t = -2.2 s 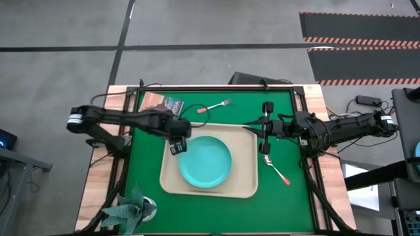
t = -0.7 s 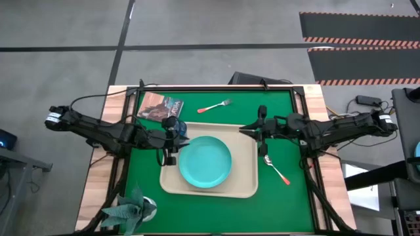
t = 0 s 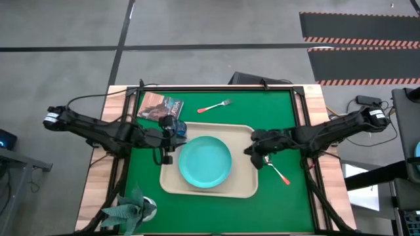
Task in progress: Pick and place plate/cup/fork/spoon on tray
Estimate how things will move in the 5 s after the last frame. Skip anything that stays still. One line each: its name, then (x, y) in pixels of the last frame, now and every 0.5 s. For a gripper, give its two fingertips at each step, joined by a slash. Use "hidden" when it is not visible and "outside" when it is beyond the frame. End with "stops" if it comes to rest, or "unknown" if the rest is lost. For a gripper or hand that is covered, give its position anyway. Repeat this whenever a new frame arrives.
spoon with orange handle: (276, 169) (276, 169) (276, 169) (276, 169) (276, 169) (276, 169) (276, 168) hidden (239, 137) (236, 145) (240, 155)
robot's left gripper: (187, 139)/(187, 142) (185, 137)/(185, 141) (186, 137)/(186, 141) (186, 137)/(186, 141) (186, 137)/(186, 141) (186, 135)/(186, 139) (189, 135)/(190, 138) (200, 138)/(201, 141) (216, 141)/(216, 145) (205, 134)/(206, 138) (184, 125)/(185, 129)
robot's right gripper: (244, 152)/(244, 152) (278, 160)/(278, 160) (277, 165)/(280, 163) (273, 167)/(279, 163) (269, 169)/(275, 165) (271, 167)/(274, 165) (271, 160)/(271, 159) (255, 139)/(256, 139) (237, 135)/(237, 135) (234, 133)/(234, 133) (238, 157)/(238, 157)

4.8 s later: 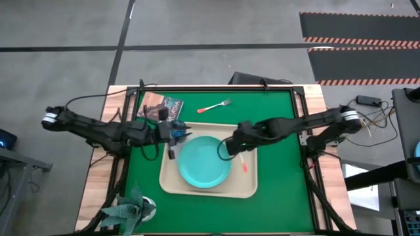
robot's left gripper: (191, 128)/(192, 132) (176, 122)/(177, 126) (173, 120)/(174, 124) (174, 121)/(174, 125) (174, 121)/(175, 125) (175, 121)/(176, 125) (183, 128)/(183, 132) stops
robot's right gripper: (237, 148)/(237, 148) (235, 162)/(235, 162) (240, 159)/(240, 159) (238, 155)/(239, 155) (237, 155)/(237, 155) (235, 150)/(240, 149) (225, 120)/(229, 117) (222, 101)/(226, 98) (210, 98)/(213, 96) (210, 104)/(213, 102) (214, 105)/(215, 101)

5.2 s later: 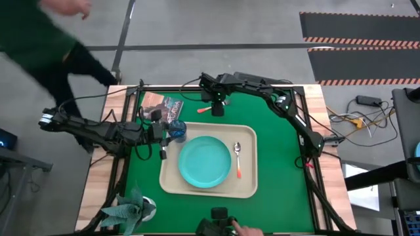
fork with orange handle: (215, 106) (215, 106) (215, 106) (214, 107) (214, 107) (217, 104) (227, 124) (242, 155) (252, 163) (253, 162) (249, 163)
robot's right gripper: (215, 105)/(215, 100) (217, 107)/(216, 102) (217, 108)/(216, 104) (216, 107)/(216, 105) (216, 106)/(216, 106) (216, 101)/(216, 101) (232, 122)/(232, 122) (249, 157)/(249, 157) (258, 158)/(257, 158) (251, 158)/(251, 158) (246, 160)/(246, 160)

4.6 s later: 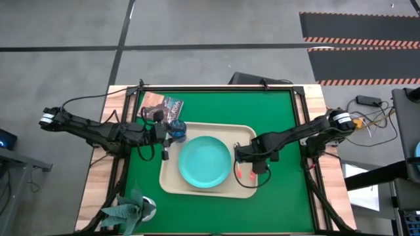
robot's right gripper: (252, 158)/(252, 158) (246, 161)/(246, 161) (247, 161)/(246, 161) (246, 161)/(246, 161) (247, 161)/(244, 161) (241, 161)/(237, 159) (228, 157)/(229, 155) (236, 159)/(236, 159) (236, 148)/(236, 148) (231, 140)/(231, 140) (232, 142)/(232, 142)

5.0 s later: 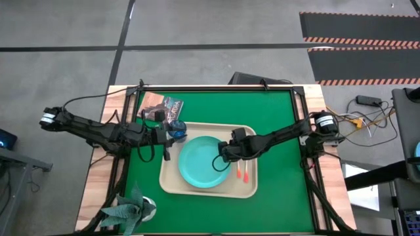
robot's right gripper: (232, 142)/(232, 142) (233, 143)/(233, 143) (233, 143)/(233, 143) (235, 143)/(235, 143) (235, 143)/(235, 143) (224, 141)/(224, 141) (224, 142)/(224, 142) (233, 143)/(233, 143) (233, 143)/(233, 143) (235, 147)/(235, 147) (239, 163)/(239, 163)

